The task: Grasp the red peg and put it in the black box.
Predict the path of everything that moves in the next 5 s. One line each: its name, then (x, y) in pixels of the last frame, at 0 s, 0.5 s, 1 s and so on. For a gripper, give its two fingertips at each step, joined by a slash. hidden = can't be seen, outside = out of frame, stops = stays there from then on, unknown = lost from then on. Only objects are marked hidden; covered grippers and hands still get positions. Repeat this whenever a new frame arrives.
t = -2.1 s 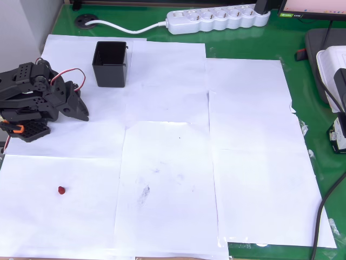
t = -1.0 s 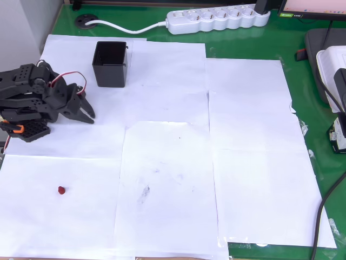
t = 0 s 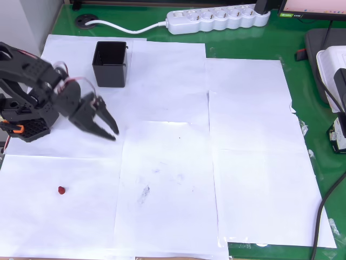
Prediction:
black robot gripper: (115, 140)/(118, 134) (118, 150)/(121, 145) (117, 158)/(121, 152) (99, 173)/(104, 168) (78, 189)/(84, 184) (67, 197)/(74, 193) (63, 201)/(76, 195) (59, 204)/(81, 195) (57, 207)/(80, 198) (58, 210)/(81, 201) (63, 217)/(86, 208)

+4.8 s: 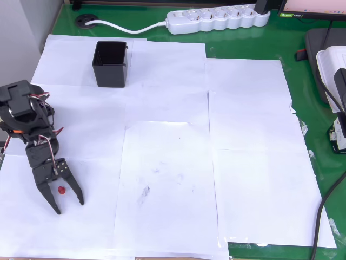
red peg: (62, 190) (63, 194) (67, 201) (71, 211) (75, 205) (77, 202) (77, 202) (77, 202) (79, 201) (82, 200) (85, 198)
black robot gripper: (59, 214)/(83, 205) (68, 223)/(91, 212) (77, 230)/(100, 218) (82, 241)/(105, 228) (74, 214)/(96, 203) (72, 204)/(94, 192) (74, 209)/(96, 197) (74, 208)/(96, 196) (75, 206)/(95, 195) (78, 205)/(92, 197) (82, 204)/(93, 196)

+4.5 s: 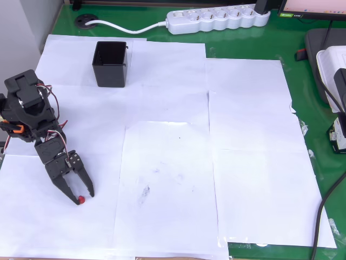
red peg: (82, 200) (85, 198) (88, 197) (104, 148) (129, 69) (118, 33) (113, 39) (112, 50) (115, 67) stops
black robot gripper: (78, 205)/(92, 197) (82, 204)/(93, 196) (85, 202)/(94, 196) (103, 154)/(107, 147) (131, 74)/(130, 64) (120, 39)/(118, 30) (115, 45)/(114, 38) (111, 56)/(111, 48) (111, 60)/(110, 48) (110, 61)/(109, 49) (109, 43)/(107, 36)

